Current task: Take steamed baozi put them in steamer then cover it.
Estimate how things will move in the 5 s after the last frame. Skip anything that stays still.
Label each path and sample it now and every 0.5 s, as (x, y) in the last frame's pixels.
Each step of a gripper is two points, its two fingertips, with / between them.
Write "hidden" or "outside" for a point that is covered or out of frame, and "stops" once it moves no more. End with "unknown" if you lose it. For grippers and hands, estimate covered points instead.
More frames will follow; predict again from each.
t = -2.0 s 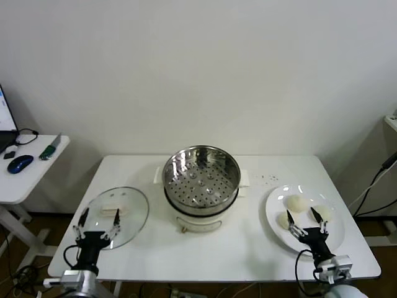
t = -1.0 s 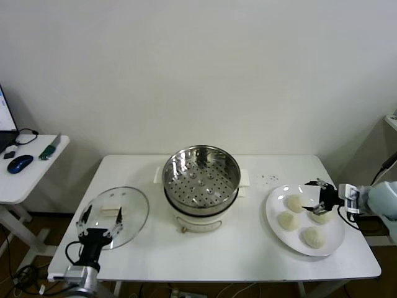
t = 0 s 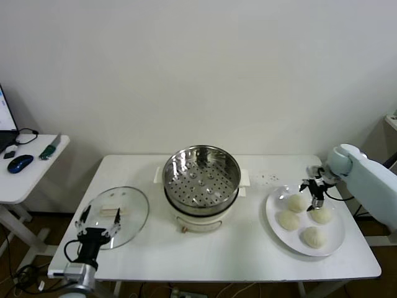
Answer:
white baozi: (297, 203) (296, 203) (291, 192) (284, 175) (257, 161) (217, 149) (201, 162) (203, 167) stops
robot's left gripper: (89, 205)/(118, 207) (89, 207)/(117, 210) (88, 208)/(117, 210) (88, 210)/(116, 213) (89, 214)/(117, 216) (88, 216)/(116, 218) (87, 216)/(116, 219) (88, 217)/(117, 220) (87, 217)/(116, 220) (90, 216)/(119, 220) (90, 219)/(119, 222)
robot's right gripper: (300, 193)/(306, 212) (295, 196)/(302, 214) (295, 195)/(301, 210) (282, 169)/(292, 183) (243, 145)/(260, 153) (204, 151)/(222, 153) (195, 164)/(212, 164) (194, 166)/(215, 167) (200, 153)/(222, 157) (245, 149)/(258, 168) (283, 185)/(290, 207)

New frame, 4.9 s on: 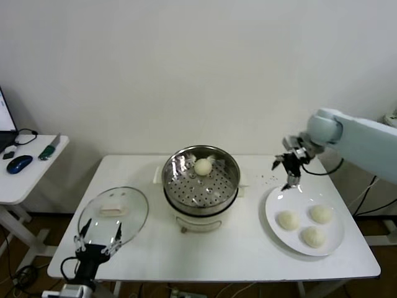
white baozi: (288, 220) (288, 220) (288, 220) (288, 219) (288, 206) (254, 188) (219, 171) (193, 168) (186, 182) stops
robot's left gripper: (90, 218)/(119, 222) (89, 220)/(119, 224) (89, 222)/(119, 226) (89, 224)/(119, 227) (92, 224)/(121, 228) (99, 225)/(127, 229) (98, 227)/(127, 230) (90, 229)/(119, 231) (88, 230)/(118, 232) (87, 231)/(117, 232) (85, 230)/(115, 231)
robot's right gripper: (279, 178)/(287, 199) (289, 204)/(295, 226) (290, 211)/(296, 232) (288, 213)/(293, 230) (288, 194)/(292, 211) (263, 150)/(266, 167) (215, 145)/(218, 161) (189, 167)/(193, 182) (187, 174)/(192, 191) (193, 166)/(198, 185) (232, 158)/(240, 178)

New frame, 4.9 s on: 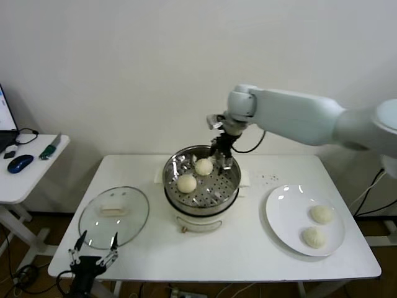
white baozi: (314, 237) (314, 237) (314, 237) (314, 237) (314, 236) (311, 231) (298, 212) (262, 166) (226, 167) (210, 184) (207, 196)
robot's left gripper: (86, 230)/(116, 231) (85, 229)/(115, 230) (82, 231)/(113, 232) (83, 234)/(113, 234) (82, 235)/(112, 235) (80, 236)/(110, 235) (81, 235)/(112, 234) (83, 234)/(113, 233) (79, 235)/(109, 234) (78, 232)/(108, 231) (79, 229)/(109, 228)
robot's right gripper: (221, 156)/(228, 176) (277, 182)/(285, 203) (306, 213)/(316, 236) (313, 225)/(323, 248) (313, 226)/(322, 246) (312, 226)/(321, 244) (296, 201)/(309, 216) (254, 154)/(272, 164) (211, 161)/(231, 164) (201, 189)/(221, 188) (197, 197)/(220, 194)

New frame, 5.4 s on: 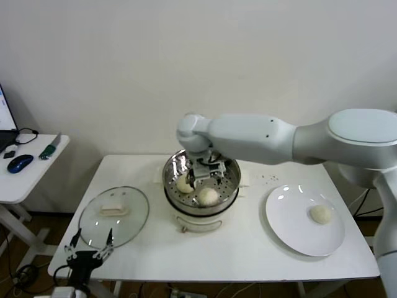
white baozi: (321, 214) (321, 214) (321, 214) (320, 214) (319, 214) (320, 213) (313, 202) (285, 181) (244, 158) (225, 165) (218, 175)
robot's left gripper: (80, 228)/(110, 227) (80, 227)/(110, 226) (81, 223)/(112, 222) (83, 225)/(113, 224) (83, 226)/(113, 225) (84, 226)/(114, 225) (86, 226)/(117, 226) (101, 228)/(130, 231) (120, 223)/(148, 230) (125, 218)/(153, 226) (123, 218)/(151, 226)
robot's right gripper: (197, 186)/(221, 183) (228, 158)/(248, 172) (286, 171)/(299, 191) (313, 196)/(324, 217) (318, 204)/(328, 224) (320, 207)/(328, 225) (316, 200)/(323, 217) (283, 163)/(287, 179) (243, 146)/(245, 162) (222, 157)/(224, 173) (221, 170)/(224, 185)

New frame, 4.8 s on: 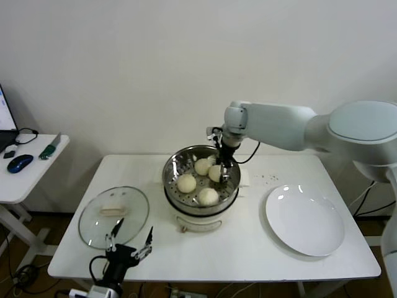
robot's left gripper: (123, 218)/(151, 225) (123, 218)/(151, 225) (117, 216)/(145, 223) (109, 212)/(138, 218) (102, 209)/(132, 215) (97, 206)/(125, 215) (100, 207)/(114, 224) (105, 205)/(110, 221) (108, 196)/(111, 212) (110, 192)/(114, 207) (110, 189)/(113, 201)
robot's right gripper: (220, 167)/(223, 182) (221, 169)/(225, 187) (218, 164)/(221, 182) (220, 147)/(219, 168) (237, 145)/(227, 164) (259, 149)/(243, 163) (291, 171)/(271, 179) (303, 188)/(282, 192) (306, 194)/(284, 198) (305, 198)/(283, 203) (300, 204)/(279, 210)

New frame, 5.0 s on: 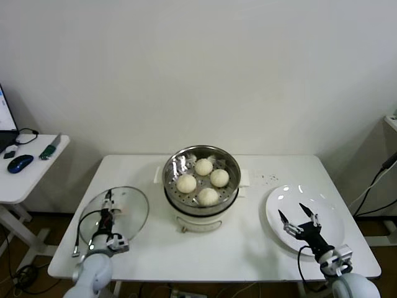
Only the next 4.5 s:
glass lid with white handle: (114, 218) (111, 217) (118, 204) (126, 191) (133, 178) (175, 170) (198, 172) (201, 175) stops
robot's left gripper: (110, 189)/(113, 201) (111, 195)/(111, 198) (103, 189)/(103, 190) (95, 170)/(96, 171) (125, 153)/(126, 155) (170, 143)/(171, 145) (197, 148)/(197, 149) (200, 150)/(200, 151) (202, 152)/(202, 154) (202, 153)/(202, 155)
robot's right gripper: (300, 204)/(279, 210) (299, 207)/(277, 213) (300, 204)/(279, 211) (304, 197)/(283, 204) (299, 195)/(278, 202) (302, 195)/(281, 203) (305, 198)/(284, 205) stops

